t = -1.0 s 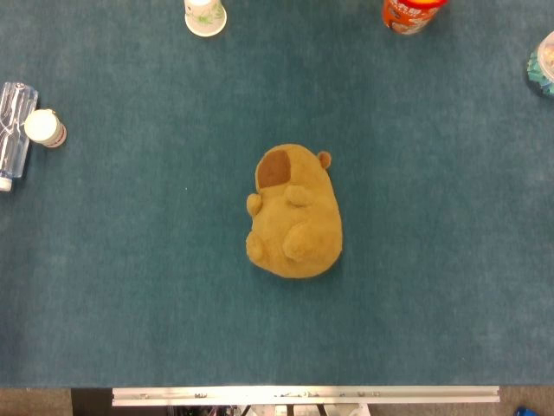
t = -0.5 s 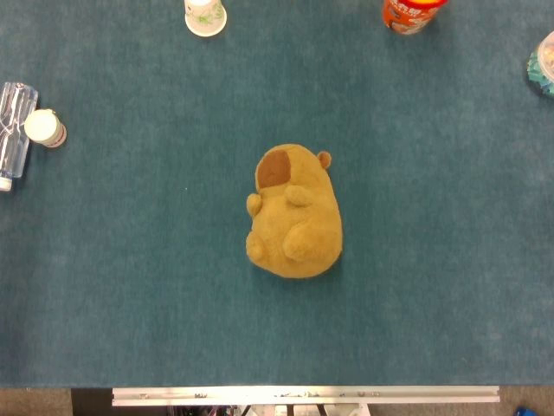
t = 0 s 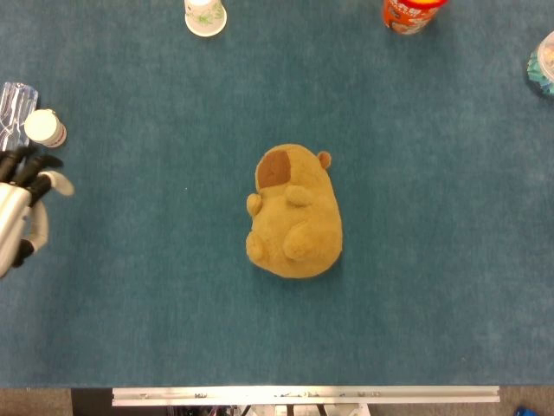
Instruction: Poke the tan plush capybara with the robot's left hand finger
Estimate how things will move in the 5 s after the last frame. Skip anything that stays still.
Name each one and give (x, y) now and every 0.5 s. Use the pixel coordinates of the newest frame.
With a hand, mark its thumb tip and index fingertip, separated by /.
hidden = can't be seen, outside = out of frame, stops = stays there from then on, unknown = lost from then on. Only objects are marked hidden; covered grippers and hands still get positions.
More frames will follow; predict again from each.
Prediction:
left robot hand: (36, 203)/(71, 192) (101, 214)/(136, 202) (149, 229)/(183, 216) (177, 240)/(215, 222) (218, 256)/(261, 235) (248, 268)/(289, 253) (247, 271)/(285, 258) (238, 271)/(275, 258) (232, 274)/(270, 261) (244, 272)/(282, 260) (226, 271)/(264, 257)

